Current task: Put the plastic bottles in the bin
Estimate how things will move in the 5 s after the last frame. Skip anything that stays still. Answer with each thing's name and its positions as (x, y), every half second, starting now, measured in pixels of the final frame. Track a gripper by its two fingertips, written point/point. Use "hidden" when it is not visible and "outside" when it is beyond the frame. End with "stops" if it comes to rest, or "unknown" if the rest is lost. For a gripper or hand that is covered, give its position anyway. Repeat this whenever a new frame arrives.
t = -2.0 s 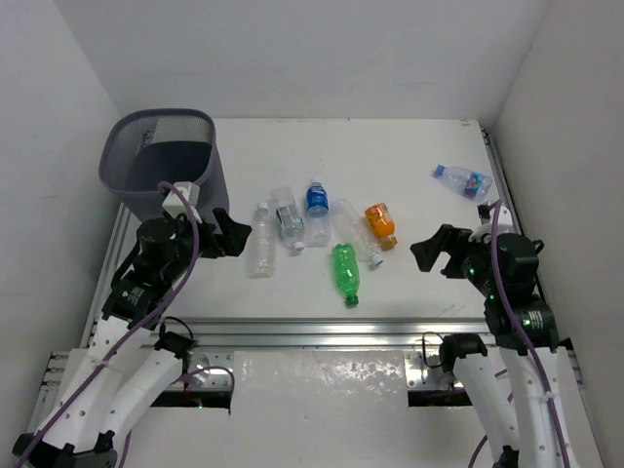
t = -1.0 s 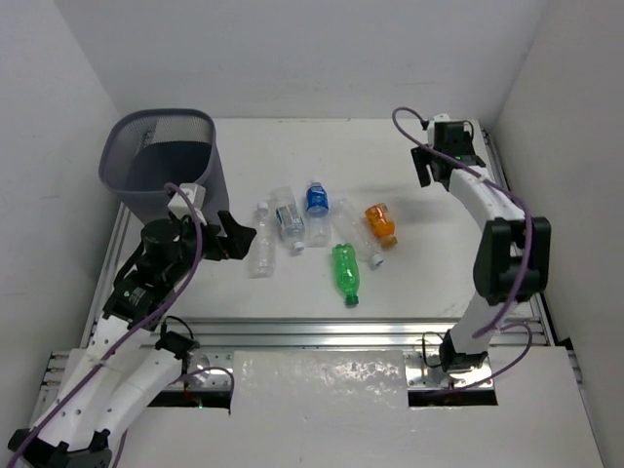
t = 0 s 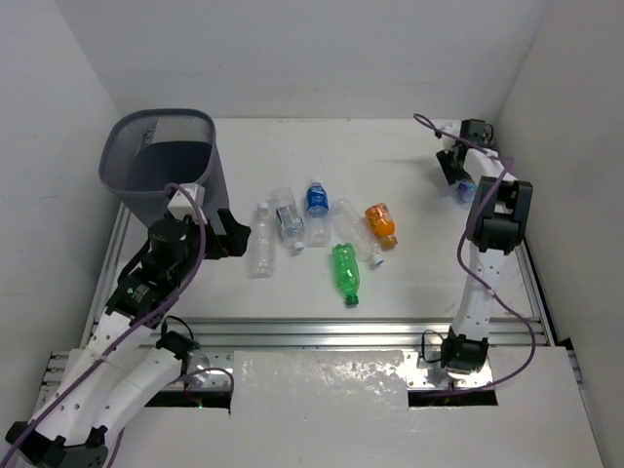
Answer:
blue-capped bottle with purple label: (463, 184) (378, 202) (326, 240) (303, 227) (227, 142) hidden (185, 204) hidden hidden hidden hidden
orange bottle: (381, 224) (379, 227) hidden hidden (382, 229) (382, 229) (383, 228) (385, 222) (364, 231) (343, 240) (326, 207)
left gripper: (251, 229)/(225, 209) (266, 231)/(232, 208) (311, 275)/(304, 247) (314, 255)/(297, 233) (244, 166)/(222, 148) (184, 152)/(160, 128) (217, 162)/(184, 117) (307, 218)/(269, 181) (324, 235)/(298, 201) (342, 252)/(327, 221) (334, 211)/(308, 191)
right gripper: (450, 184)/(468, 175) (366, 202)/(386, 201) (313, 236)/(320, 223) (310, 233)/(314, 220) (352, 191)/(379, 184) (370, 220)/(389, 217) (377, 232)/(395, 223) (372, 231)/(391, 215) (354, 247)/(373, 220) (335, 264)/(355, 225) (334, 258)/(350, 230)

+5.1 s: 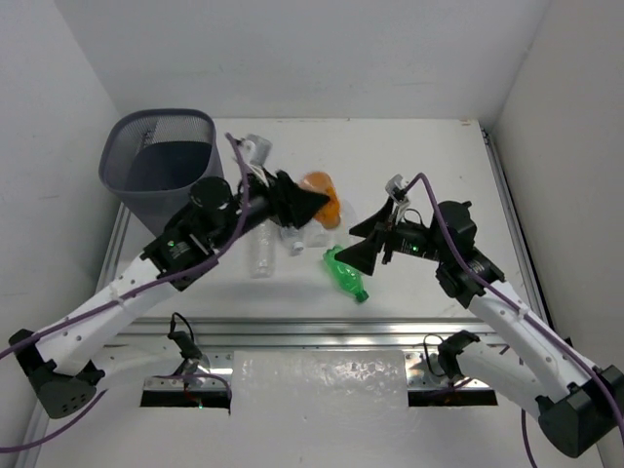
orange bottle: (322, 198) (152, 140) (180, 174) (198, 202) hidden hidden hidden hidden hidden hidden hidden
large clear bottle: (350, 235) (350, 235) (364, 239) (370, 241) (356, 237) (305, 182) (160, 147) (178, 189) stops
green bottle: (345, 273) (345, 273) (345, 273) (345, 273) (345, 273) (345, 273) (345, 272) (345, 261) (346, 245) (265, 197) (168, 141)
left gripper: (331, 199)/(302, 182) (162, 122)/(140, 114) (219, 134)/(177, 116) (284, 166)/(235, 139) (354, 221)/(330, 192) (309, 158)/(279, 134) (165, 111)/(120, 67) (221, 147)/(188, 103) (349, 227)/(320, 191) (281, 181)/(249, 142) (185, 115)/(146, 69)
right gripper: (334, 256)/(349, 231) (354, 255)/(375, 250) (360, 244)/(379, 240) (364, 244)/(379, 236) (356, 252)/(360, 230) (360, 244)/(384, 223) (354, 284)/(380, 279) (347, 278)/(361, 271) (345, 268)/(357, 254) (345, 269)/(362, 259) (338, 259)/(363, 256)

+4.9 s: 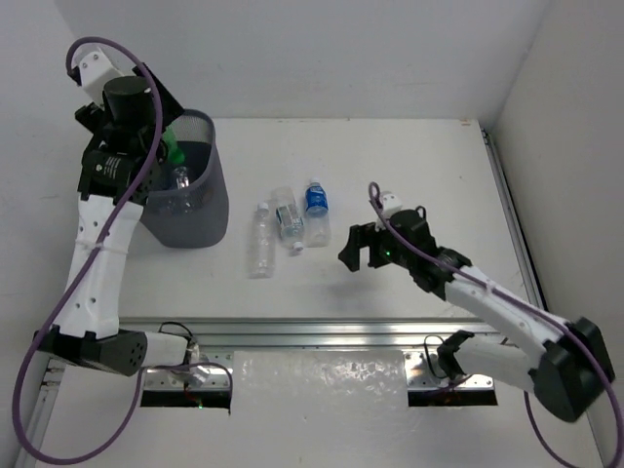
white-capped bottle with blue label: (317, 213) (317, 213) (348, 220) (330, 216) (264, 144) (165, 153) (180, 162) hidden hidden hidden hidden
clear bottle with blue-white label: (289, 219) (289, 219) (289, 219) (289, 219) (289, 219) (289, 219) (301, 218) (343, 215) (333, 197) (272, 149) (208, 168)
left gripper: (184, 110)/(143, 64) (188, 131)/(154, 85) (300, 192)/(262, 154) (340, 212)/(309, 180) (271, 128)/(235, 98) (175, 123)/(144, 88) (209, 162)/(171, 116) (314, 206)/(274, 166) (348, 187)/(309, 152) (277, 124)/(236, 90) (199, 129)/(157, 86)
right gripper: (346, 269)/(372, 267) (310, 221)/(328, 217) (345, 240)/(365, 233) (338, 253)/(353, 236) (339, 249)/(364, 229) (309, 236)/(334, 231) (291, 236)/(311, 227) (328, 239)/(352, 226) (332, 246)/(359, 231) (315, 245)/(342, 231) (264, 247)/(285, 240)

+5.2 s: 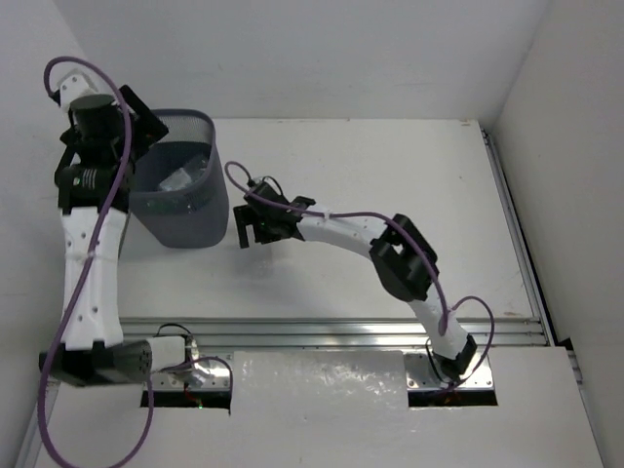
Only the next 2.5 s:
slim clear bottle: (261, 242) (318, 245) (318, 226) (249, 175) (149, 156) (168, 172)
left gripper: (169, 131)/(126, 85) (265, 200)/(224, 165) (327, 222)/(292, 185) (269, 154)/(237, 125) (172, 129)/(138, 112) (192, 203)/(142, 202)
right gripper: (244, 248)/(263, 243) (310, 268)/(330, 262) (319, 265)/(340, 245) (345, 272)/(371, 255) (383, 294)/(407, 291) (427, 295)/(451, 296)

